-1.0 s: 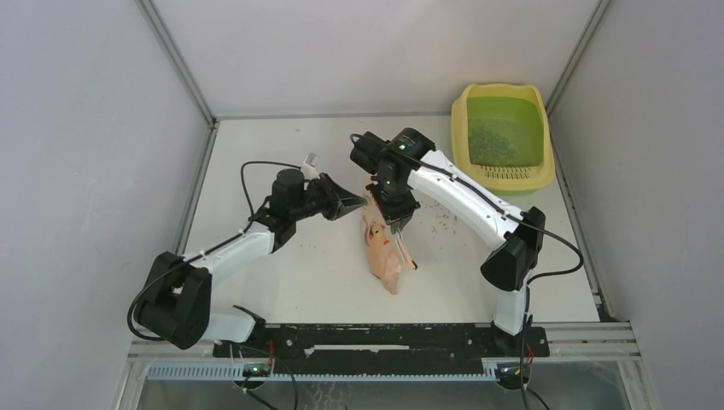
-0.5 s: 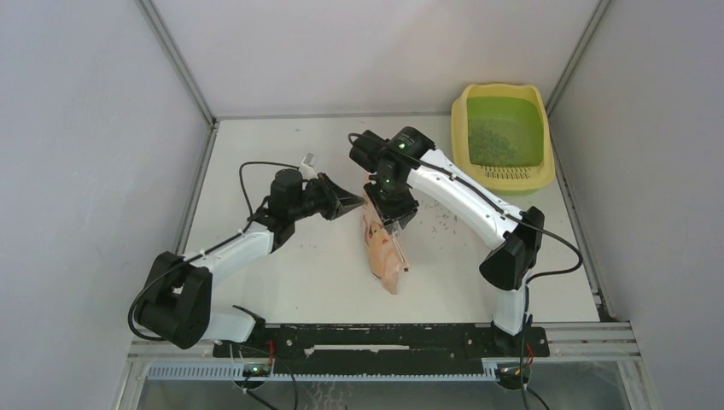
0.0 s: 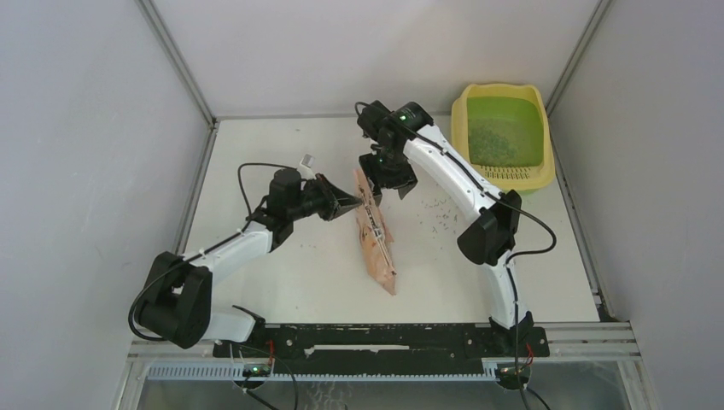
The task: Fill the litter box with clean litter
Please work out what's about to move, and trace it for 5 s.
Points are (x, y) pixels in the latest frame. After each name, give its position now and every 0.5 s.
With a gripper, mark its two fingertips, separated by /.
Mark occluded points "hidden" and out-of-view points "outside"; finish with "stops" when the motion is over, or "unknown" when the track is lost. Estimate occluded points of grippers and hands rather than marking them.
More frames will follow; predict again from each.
pink litter bag: (377, 236) (378, 236) (379, 236) (380, 231) (385, 212) (409, 172) (414, 162) (386, 169) (377, 171) stops
metal bag clip: (378, 234) (380, 234) (382, 234) (385, 224) (393, 203) (417, 164) (410, 141) (358, 166) (342, 177) stops
robot's left gripper: (361, 201)/(361, 201) (361, 207)/(362, 207) (363, 209)/(363, 209) (361, 212)/(362, 211) (325, 209)/(333, 202) (320, 214)/(329, 206) (316, 210)/(325, 204) (307, 207)/(317, 198) (298, 208)/(310, 199) (297, 217)/(317, 201) (299, 218)/(319, 202)
robot's right gripper: (379, 205)/(400, 198) (372, 196)/(392, 190) (363, 197)/(381, 191) (369, 197)/(369, 197) (381, 170)/(381, 170) (416, 126)/(416, 126) (418, 117)/(424, 119) (449, 126)/(460, 130) (466, 187)/(480, 190) (471, 205)/(484, 205) (474, 220)/(476, 220)

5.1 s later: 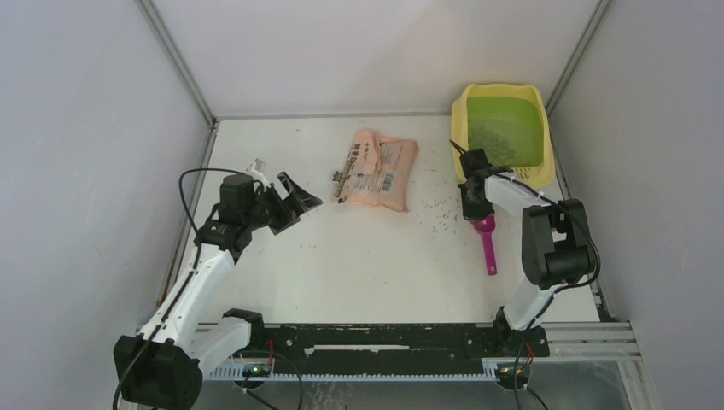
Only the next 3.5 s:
magenta scoop: (485, 232) (443, 212) (431, 188) (429, 184) stops
robot's left gripper: (300, 217)/(319, 201) (300, 216)/(320, 200) (296, 211)/(316, 195) (251, 177)/(279, 165) (213, 222)/(244, 207) (223, 222)/(253, 209) (220, 209)/(250, 197) (221, 204)/(251, 193)
robot's right gripper: (472, 221)/(472, 221) (430, 183)/(430, 183) (415, 169)/(427, 171) (413, 142)/(441, 143) (477, 195)/(507, 201) (488, 205)/(517, 214) (484, 199)/(513, 206) (479, 196)/(508, 201)

